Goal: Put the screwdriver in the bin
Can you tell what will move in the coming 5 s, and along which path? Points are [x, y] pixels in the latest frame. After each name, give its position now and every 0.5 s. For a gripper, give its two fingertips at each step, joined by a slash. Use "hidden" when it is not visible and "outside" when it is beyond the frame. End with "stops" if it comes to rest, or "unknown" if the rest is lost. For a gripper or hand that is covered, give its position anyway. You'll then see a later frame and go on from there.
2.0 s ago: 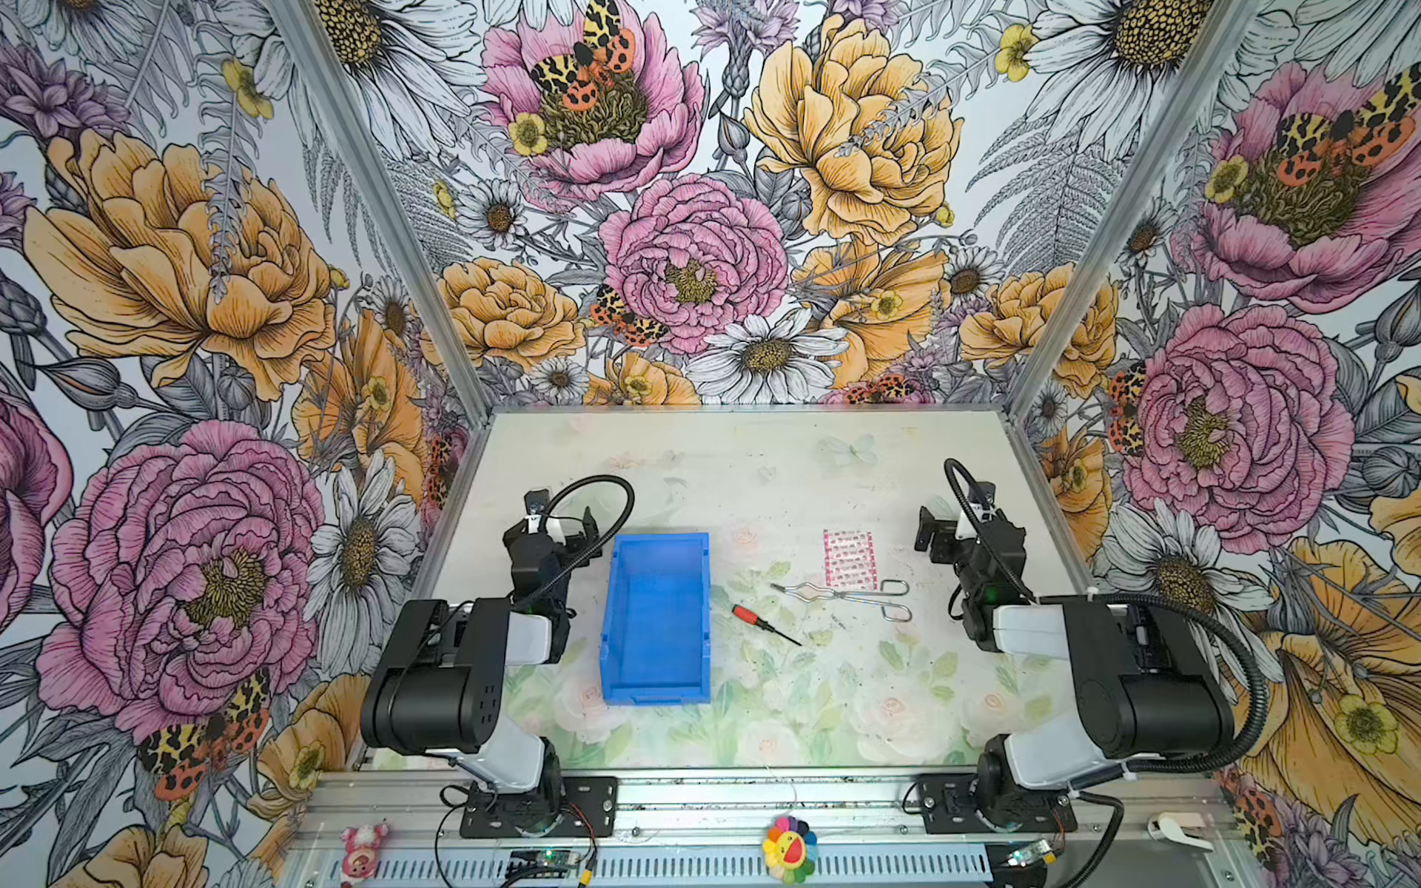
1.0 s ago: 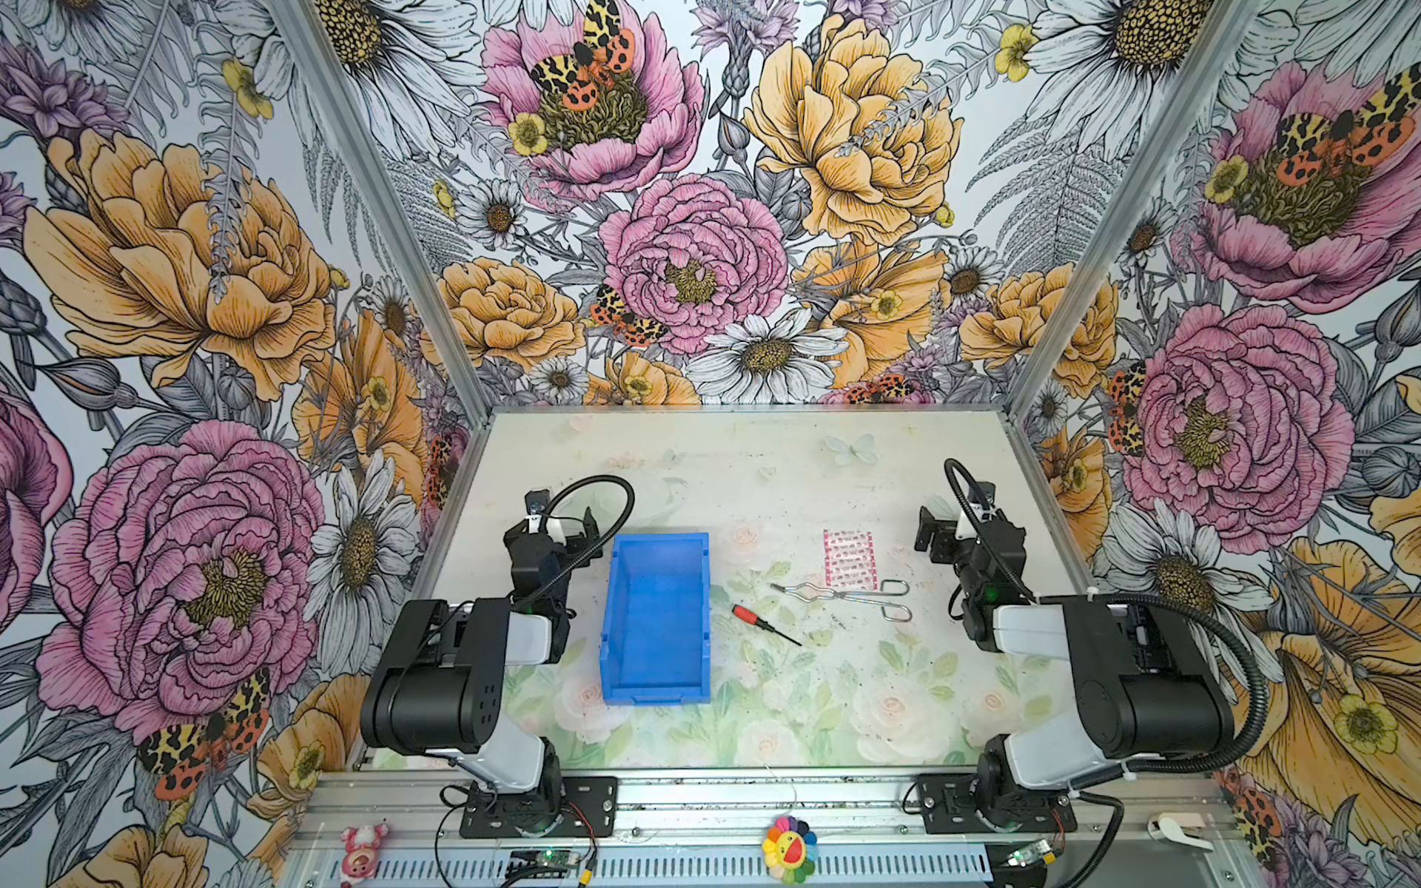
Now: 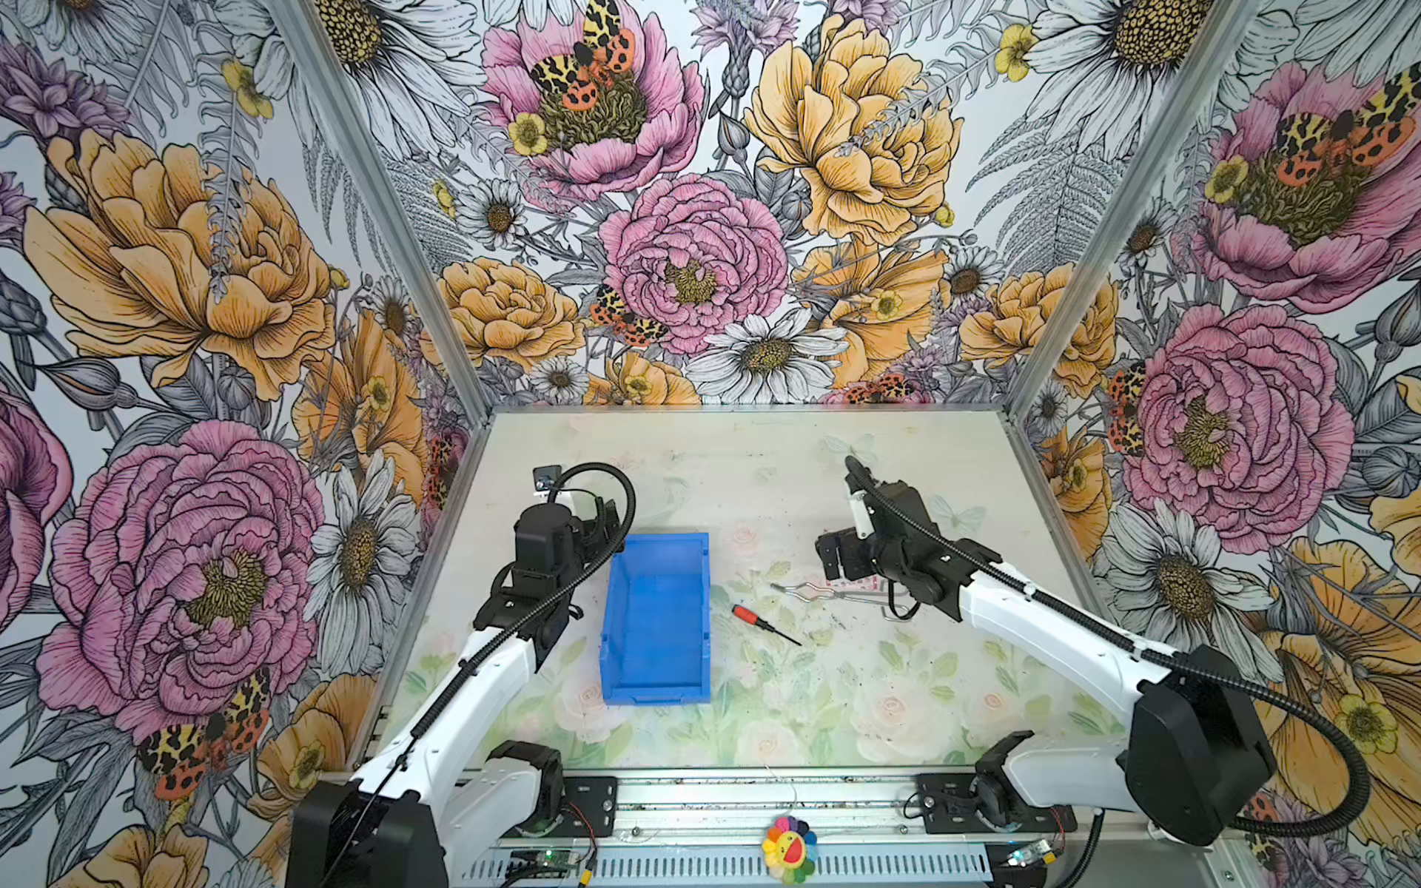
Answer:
red and black screwdriver: [764, 624] [764, 624] hidden hidden [756, 591] [737, 523] [689, 551] [669, 582] [666, 598] [667, 605] [663, 616]
left gripper: [571, 502]/[611, 499] [577, 522]/[619, 519] [579, 530]/[621, 525] [580, 522]/[622, 517] [603, 534]/[645, 533] [636, 556]/[679, 563] [619, 565]/[661, 570] [602, 563]/[643, 566] [591, 562]/[633, 564] stops
right gripper: [819, 544]/[853, 535] [753, 619]/[775, 644] [738, 630]/[758, 650] [743, 622]/[759, 639] [742, 577]/[753, 589] [727, 503]/[738, 510] [679, 531]/[693, 535] [659, 563]/[672, 567] [656, 581]/[670, 586] stops

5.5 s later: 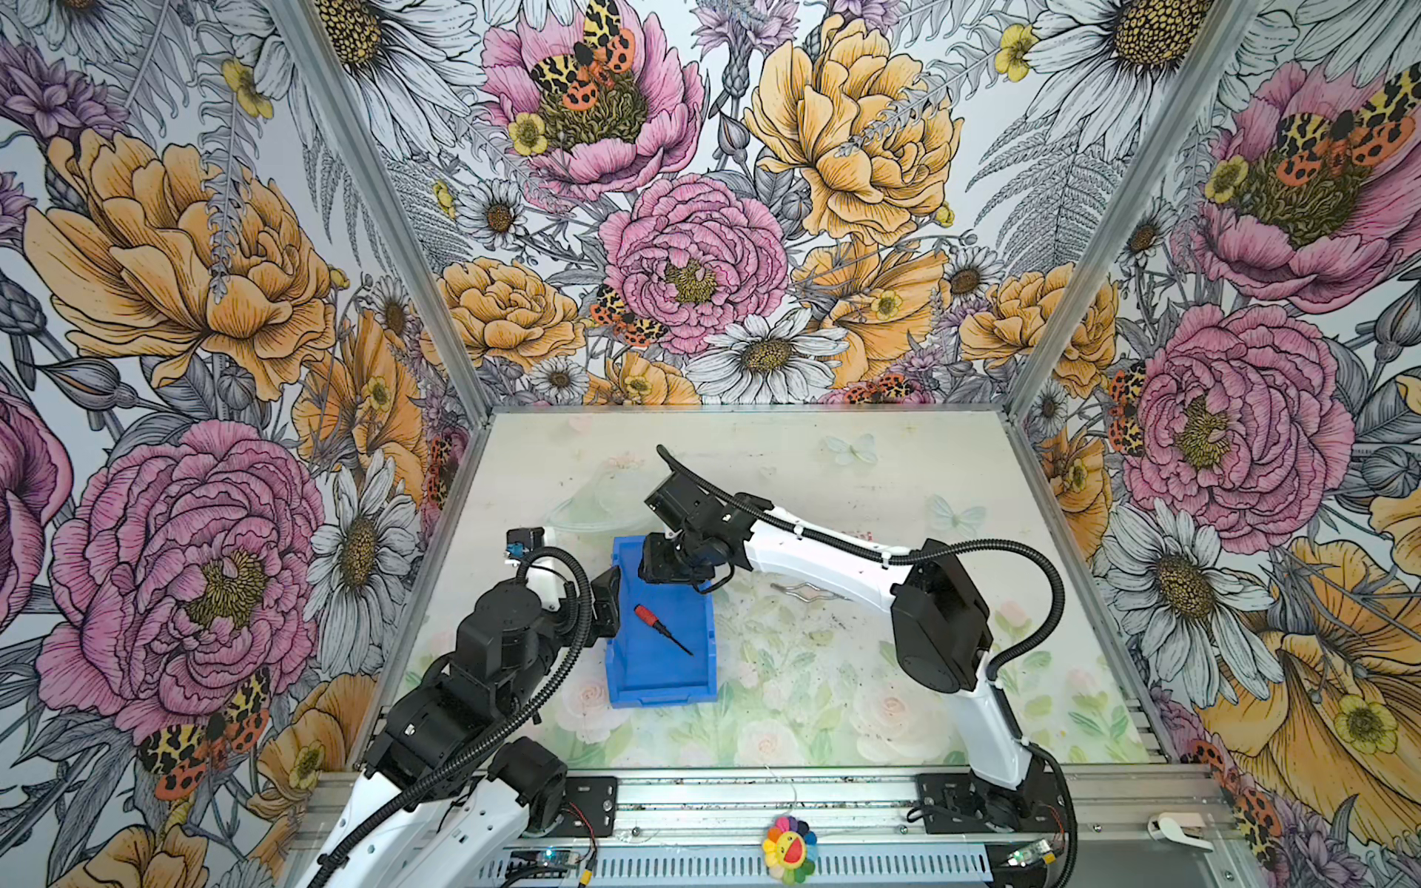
left gripper: [577, 566]/[619, 568] [579, 564]/[622, 566] [568, 553]/[611, 553] [528, 522]/[566, 522] [493, 513]/[526, 508] [489, 511]/[524, 506] [489, 511]/[524, 506] [513, 506]/[548, 504] [528, 502]/[564, 497] [539, 498]/[577, 494] [559, 496]/[597, 491]
right gripper: [639, 573]/[675, 577] [684, 497]/[706, 508] [844, 486]/[866, 495] [917, 488]/[944, 495] [963, 519]/[990, 522] [955, 504]/[986, 508] [948, 508]/[979, 513] [948, 511]/[979, 515] [941, 506]/[975, 511] [927, 504]/[962, 509] [917, 502]/[952, 507]

